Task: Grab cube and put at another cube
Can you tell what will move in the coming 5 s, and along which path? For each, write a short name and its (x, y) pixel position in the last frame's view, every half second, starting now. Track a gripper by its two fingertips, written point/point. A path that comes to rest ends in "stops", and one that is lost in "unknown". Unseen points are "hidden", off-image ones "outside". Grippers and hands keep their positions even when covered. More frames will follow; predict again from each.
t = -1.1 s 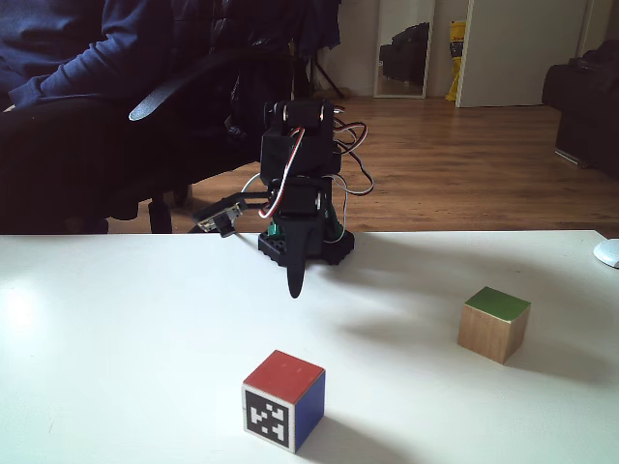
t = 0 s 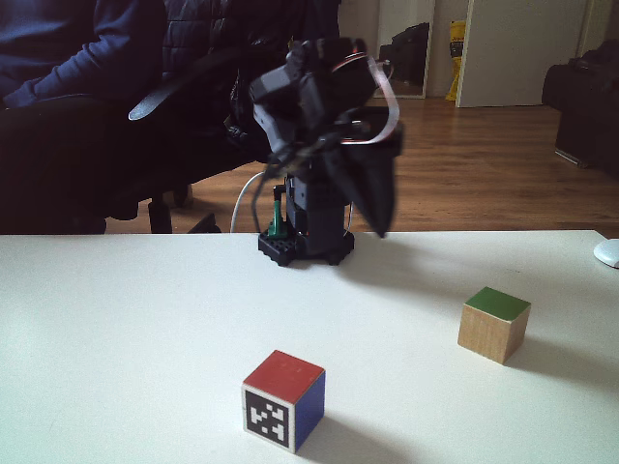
wooden cube with green top: (494, 324) (494, 324) (494, 324) (494, 324) (494, 324) (502, 318) (510, 312) (446, 286) (329, 247) (283, 289) (282, 309)
black robot gripper: (378, 235)/(383, 238) (443, 250)/(490, 245) (453, 287)/(511, 295) (459, 294)/(520, 304) (465, 301)/(530, 312) (474, 308)/(535, 319) (484, 315)/(541, 326) (416, 287)/(468, 298) (325, 252)/(330, 258) (280, 294)/(278, 304) (279, 314)/(276, 327)

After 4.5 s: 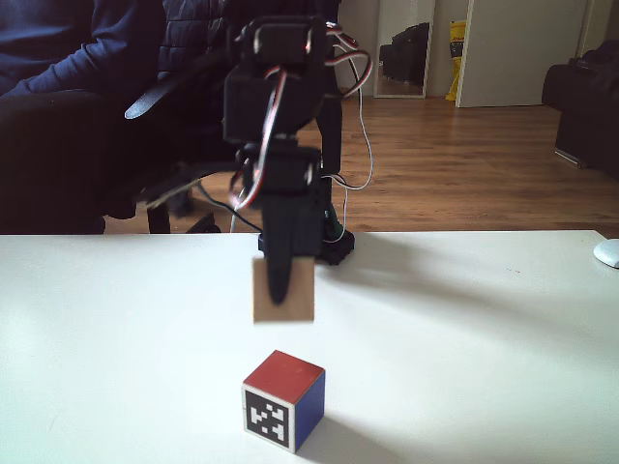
wooden cube with green top: (283, 289) (282, 309) (282, 324) (283, 331) (284, 337) (285, 343) stops
black robot gripper: (280, 294)/(278, 304) (279, 314)/(276, 327) (279, 329)/(275, 345) (280, 336)/(277, 353) (281, 344)/(279, 362) (283, 339)/(281, 359) (299, 280)/(300, 297) (329, 208)/(333, 213) (326, 221)/(330, 224) (316, 255)/(317, 259) (305, 290)/(305, 294)

